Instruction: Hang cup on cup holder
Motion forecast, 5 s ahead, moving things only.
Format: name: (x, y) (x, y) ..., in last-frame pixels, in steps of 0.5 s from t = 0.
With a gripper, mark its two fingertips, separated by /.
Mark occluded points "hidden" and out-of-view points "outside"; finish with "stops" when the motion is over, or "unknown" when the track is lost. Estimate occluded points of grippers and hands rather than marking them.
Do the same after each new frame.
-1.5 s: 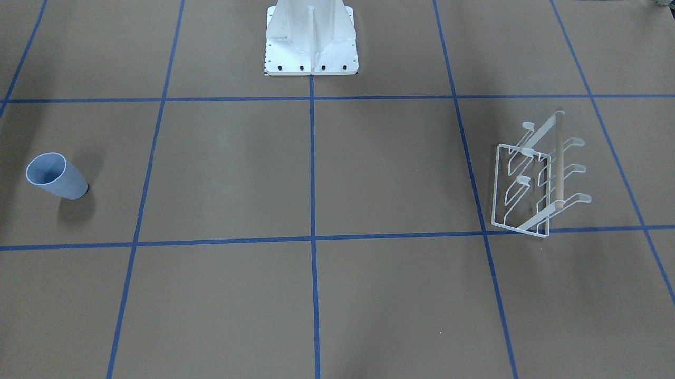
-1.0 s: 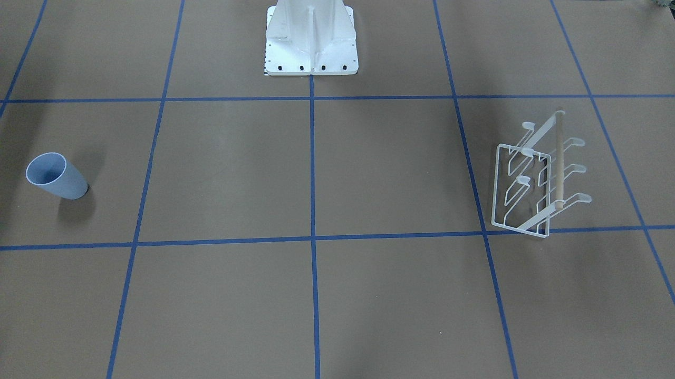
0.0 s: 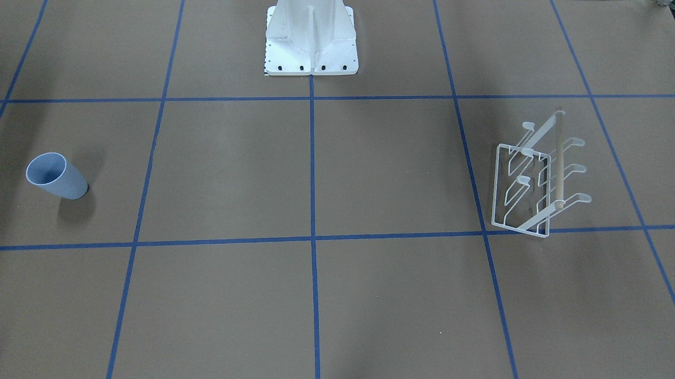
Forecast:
robot's right gripper: outside outside outside outside outside outside outside (3, 167)/outside (31, 169)/outside (42, 173)/(1, 183) (48, 174)/(9, 183)

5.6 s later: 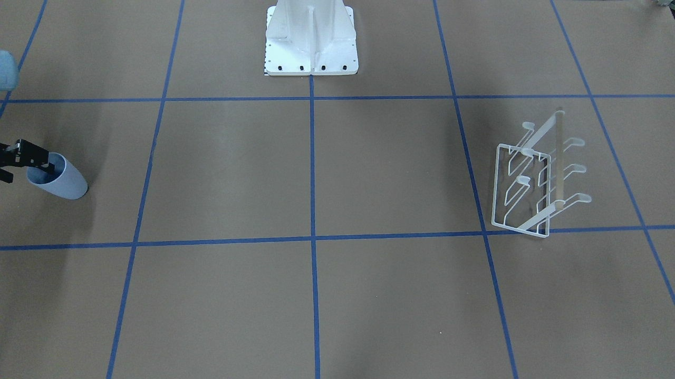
light blue cup: (57, 176) (57, 176) (71, 166) (86, 155) (97, 139) (107, 113) (127, 78) (147, 44) hidden hidden hidden
robot's left gripper: outside outside outside outside outside/(671, 189) (597, 201)/(569, 193) (503, 174)/(479, 157) (410, 113)/(390, 83) (346, 57)/(331, 17) (295, 38)/outside (275, 24)/outside
robot's right gripper: (53, 171)/(15, 179) (48, 173)/(34, 176) (47, 167)/(45, 168) (63, 159)/(61, 159) (80, 142)/(79, 143) (86, 121)/(85, 122) (93, 97)/(93, 98) (125, 58)/(125, 60) (159, 28)/(158, 30) (178, 5)/(179, 7) outside

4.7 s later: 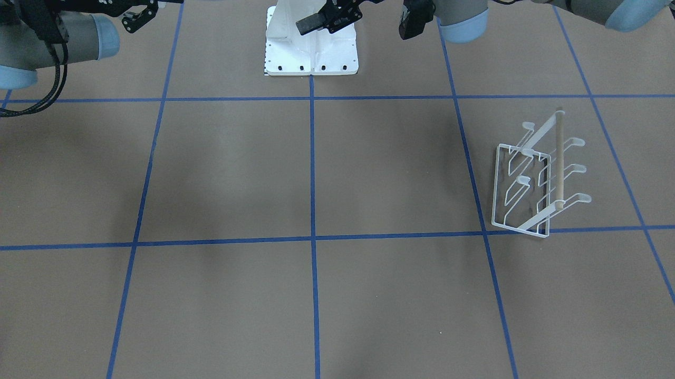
light blue cup: hidden hidden hidden hidden hidden hidden hidden hidden (231, 2) (289, 60) (369, 101)
robot's left gripper: (288, 34)/outside (270, 19)/outside (257, 3)/outside outside outside outside outside outside (253, 2)/outside (308, 76)/(284, 53) (390, 116)/(359, 101)
robot's right gripper: outside outside outside outside outside outside outside/(218, 1) outside/(202, 25) (141, 36)/(144, 85) (49, 163)/(21, 191) outside

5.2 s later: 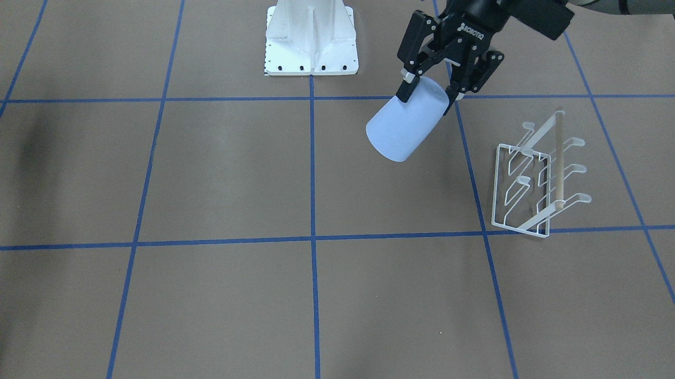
light blue cup: (407, 120) (465, 127) (518, 135) (523, 150) (528, 165) (532, 176) (533, 178) (533, 180) (528, 183) (517, 186) (510, 188)
robot's left gripper: (431, 120)/(397, 110) (493, 120)/(456, 115) (545, 133)/(505, 131) (558, 170)/(518, 169) (556, 185)/(518, 183) (553, 172)/(517, 170) (556, 169)/(520, 168) (555, 174)/(519, 173) (559, 179)/(516, 178) (583, 168)/(535, 164) outside/(637, 150)

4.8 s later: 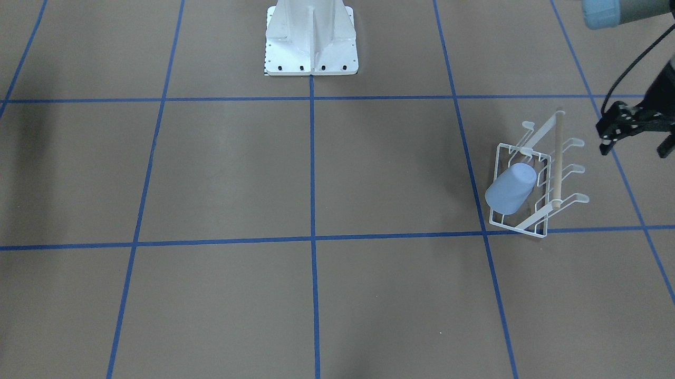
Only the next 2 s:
robot's left gripper: (653, 157)/(600, 155) outside outside outside outside

